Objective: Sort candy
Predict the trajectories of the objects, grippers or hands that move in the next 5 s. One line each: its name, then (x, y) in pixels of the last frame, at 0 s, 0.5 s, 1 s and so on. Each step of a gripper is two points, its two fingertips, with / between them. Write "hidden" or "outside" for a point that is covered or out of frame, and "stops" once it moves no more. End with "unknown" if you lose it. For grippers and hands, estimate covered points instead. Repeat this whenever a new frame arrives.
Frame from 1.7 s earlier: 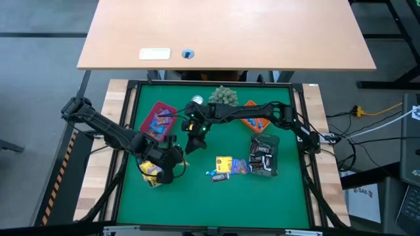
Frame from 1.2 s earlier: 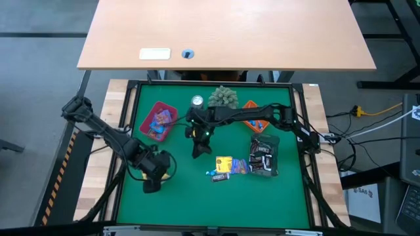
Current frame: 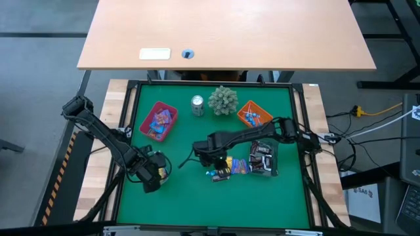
blue lollipop: (211, 173) (211, 173) (211, 173) (212, 173) hidden hidden hidden (250, 117) stops
robot's left gripper: (157, 168)/(158, 174) (159, 168)/(160, 174) (159, 168)/(160, 173) (160, 168)/(161, 174) (172, 164)/(173, 170) (182, 156)/(183, 162) (190, 148)/(192, 154) (197, 143)/(199, 149) (200, 138)/(202, 144) (206, 146)/(209, 150) (212, 153)/(215, 156)
robot's right gripper: (219, 169)/(217, 165) (218, 168)/(216, 164) (217, 169)/(215, 165) (217, 167)/(217, 167) (214, 162)/(214, 162) (225, 152)/(225, 152) (249, 125)/(249, 125) (258, 116)/(258, 116) (258, 118)/(259, 113) stops

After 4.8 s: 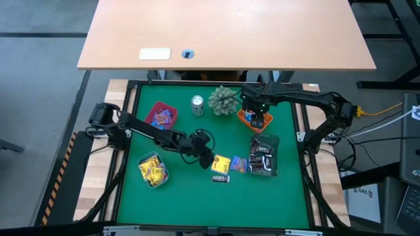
yellow candy packet: (221, 164) (221, 164) (221, 164) (222, 164) (222, 161) (209, 160) (185, 161) (162, 162) (152, 162) (154, 158) (154, 158)
robot's left gripper: (211, 151)/(214, 155) (212, 155)/(215, 158) (216, 158)/(219, 161) (218, 158)/(218, 158) (219, 157)/(219, 157) (215, 151)/(215, 151) (179, 165)/(179, 165) (153, 171)/(153, 171) (155, 164)/(155, 164) (154, 157)/(155, 160) (161, 148)/(163, 152)
robot's right gripper: (255, 118)/(257, 111) (254, 118)/(256, 110) (253, 117)/(255, 110) (253, 117)/(255, 110) (252, 121)/(253, 113) (248, 130)/(248, 122) (237, 151)/(235, 142) (236, 161)/(233, 152) stops

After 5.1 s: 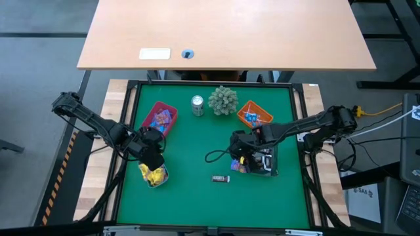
purple candy packet: (239, 165) (239, 165) (239, 165) (239, 165) (239, 165) (240, 165) (241, 165) (241, 165) (241, 165) hidden (197, 143)
robot's left gripper: (162, 149)/(163, 152) (162, 148)/(163, 152) (164, 148)/(165, 151) (164, 148)/(165, 152) (164, 148)/(165, 152) (164, 148)/(165, 152) (164, 148)/(165, 152) (164, 148)/(166, 152) (166, 146)/(167, 149) (166, 146)/(168, 149) (171, 143)/(173, 147)
robot's right gripper: (238, 162)/(235, 153) (228, 162)/(225, 154) (229, 165)/(226, 157) (233, 164)/(229, 157) (232, 165)/(229, 157) (234, 172)/(229, 165) (234, 170)/(230, 163) (232, 166)/(232, 166) (229, 167)/(229, 167) (211, 155)/(211, 155) (189, 136)/(189, 136)

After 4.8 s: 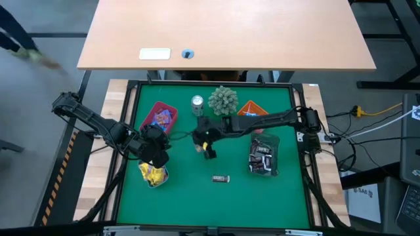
purple candy packet: (200, 146) (191, 139) (183, 133) (179, 130) (180, 129) (179, 129) (175, 128) (169, 123) (163, 119) stops
robot's left gripper: (169, 143)/(171, 147) (173, 139)/(176, 144) (176, 136)/(179, 141) (176, 133)/(179, 138) (178, 135)/(178, 136) (178, 136)/(178, 136) (175, 135)/(175, 135) (167, 132)/(167, 132) (156, 122)/(156, 122) (155, 120)/(155, 120) (154, 119)/(156, 121)
robot's right gripper: (195, 143)/(195, 142) (181, 132)/(181, 132) (178, 124)/(178, 124) (177, 123)/(177, 123) (177, 124)/(177, 124) (176, 126)/(177, 125) (177, 128)/(178, 121) (185, 130)/(185, 122) (198, 149)/(197, 141) (201, 162)/(200, 155) (213, 167)/(211, 160)

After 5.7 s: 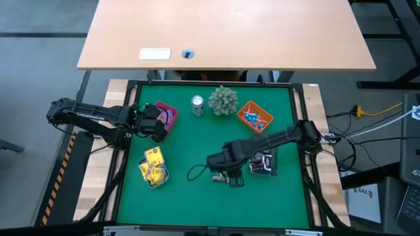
Hershey's chocolate bar: (220, 178) hidden hidden hidden hidden (220, 178) (220, 178) (221, 177) (238, 162) hidden hidden
robot's right gripper: (232, 172)/(231, 165) (228, 185)/(227, 178) (223, 183)/(223, 175) (223, 183)/(223, 176) (225, 183)/(225, 176) (225, 182)/(225, 178) (225, 182)/(225, 178) (224, 180)/(225, 176) (242, 167)/(242, 163) (269, 155)/(270, 150) (271, 155)/(272, 147)

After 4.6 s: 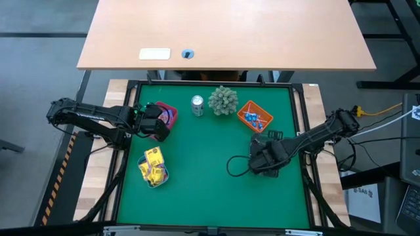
robot's left gripper: (158, 118)/(161, 120) (158, 118)/(161, 120) (171, 117)/(173, 121) (187, 117)/(187, 119) (170, 112)/(170, 112) (165, 120)/(165, 120) (162, 123)/(162, 124) stops
robot's right gripper: (269, 155)/(270, 150) (270, 156)/(272, 147) (271, 154)/(271, 148) (267, 140)/(267, 140) (259, 125)/(259, 125) (261, 124)/(261, 124) (263, 124)/(263, 124) (260, 128)/(260, 128) (259, 129)/(259, 129) (261, 122)/(261, 122) (261, 122)/(261, 122)

